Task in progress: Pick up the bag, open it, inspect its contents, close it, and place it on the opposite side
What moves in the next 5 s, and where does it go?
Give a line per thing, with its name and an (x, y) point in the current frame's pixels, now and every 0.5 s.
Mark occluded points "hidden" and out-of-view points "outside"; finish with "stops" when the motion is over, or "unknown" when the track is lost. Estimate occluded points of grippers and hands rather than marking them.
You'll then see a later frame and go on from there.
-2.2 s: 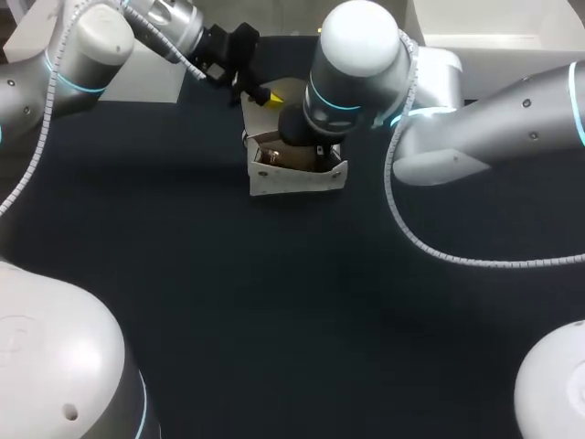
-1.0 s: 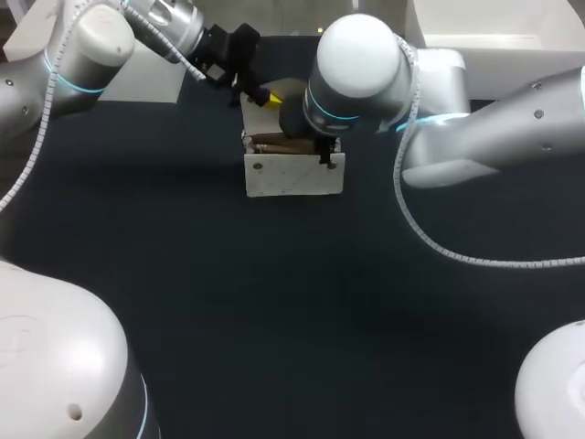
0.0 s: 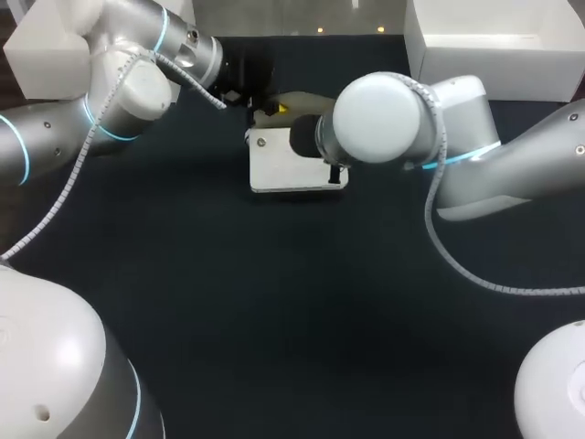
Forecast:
white handbag: (298, 148) (294, 154) (292, 155) (292, 155) (291, 155) (290, 156) (289, 157) (288, 160) (287, 165) stops
robot's left gripper: (283, 105) (279, 119) (278, 119) (280, 119) (280, 121) (281, 122) (281, 124) (279, 125) (277, 134) (273, 133) (271, 129)
robot's right gripper: (331, 141) (334, 164) (334, 178) (332, 175) (322, 186) (320, 180) (319, 176) stops

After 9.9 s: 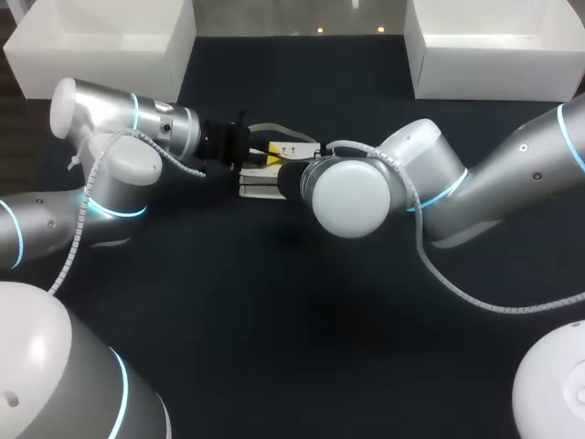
robot's left gripper: (274, 154) (271, 149) (255, 137) (231, 137) (229, 135) (226, 124) (215, 130) (208, 129) (214, 136) stops
robot's right gripper: (318, 175) (318, 175) (319, 162) (333, 135) (334, 131) (344, 120) (352, 125) (361, 132) (365, 141) (359, 136) (349, 129)

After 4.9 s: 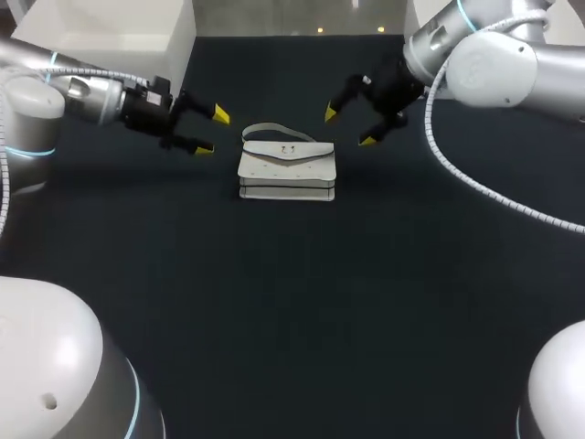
robot's left gripper: (214, 132) (227, 130) (232, 137) (239, 141) (244, 145) (245, 148) (246, 149) (246, 150) (240, 144) (221, 137) (208, 136)
robot's right gripper: (348, 129) (347, 138) (343, 144) (337, 152) (334, 150) (330, 151) (332, 152) (332, 153) (334, 153) (336, 162) (332, 167)

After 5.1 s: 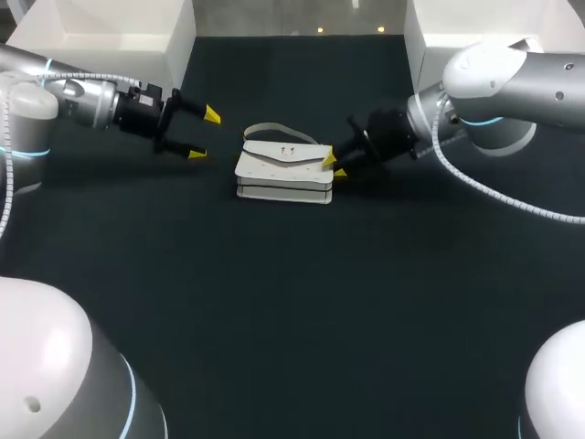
white handbag: (284, 170) (285, 169) (292, 170) (330, 163) (347, 159) (368, 152) (397, 144) (427, 136) (451, 130) (468, 126) (485, 122)
robot's left gripper: (207, 135) (205, 135) (197, 138) (176, 124) (177, 120) (159, 112) (141, 109) (131, 101) (132, 96) stops
robot's right gripper: (332, 168) (333, 167) (339, 167) (384, 155) (386, 154) (429, 139) (474, 131) (484, 128) (509, 118) (534, 112) (539, 109)

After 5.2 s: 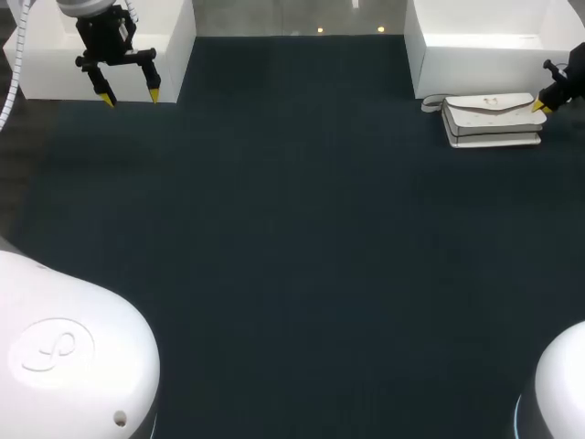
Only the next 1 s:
robot's right gripper: (539, 109) (542, 109) (553, 94)

